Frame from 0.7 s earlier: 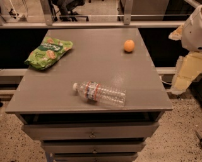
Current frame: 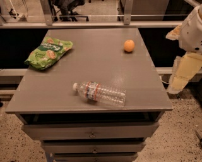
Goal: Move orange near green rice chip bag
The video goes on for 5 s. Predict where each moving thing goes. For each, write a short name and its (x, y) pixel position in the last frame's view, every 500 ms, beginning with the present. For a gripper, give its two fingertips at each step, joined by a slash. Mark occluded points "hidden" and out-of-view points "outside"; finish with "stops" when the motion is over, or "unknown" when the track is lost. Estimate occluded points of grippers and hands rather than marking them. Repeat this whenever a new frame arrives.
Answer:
orange: (129, 46) (129, 46) hidden hidden (129, 46) (129, 46) (129, 46) (127, 44) (123, 43) (112, 45) (83, 49)
robot gripper: (171, 91)/(167, 37) (145, 78)/(144, 33) (128, 66)/(132, 28) (119, 58)/(127, 27) (120, 56)/(130, 32) (120, 57)/(131, 36) (122, 53)/(128, 40) (121, 48)/(124, 41) (118, 47)/(120, 39) (106, 49)/(109, 41) (78, 54)/(80, 45)

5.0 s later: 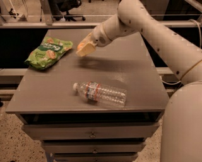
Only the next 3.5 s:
orange: (83, 49) (75, 51) (67, 54) (63, 55) (66, 55) (69, 55) (66, 55) (69, 56)
robot gripper: (78, 54)/(80, 45) (70, 57)/(72, 48) (62, 59)/(64, 50) (57, 63)/(60, 50) (58, 67)/(64, 45) (59, 69)/(68, 41) (64, 65)/(75, 36) (74, 60)/(85, 28)

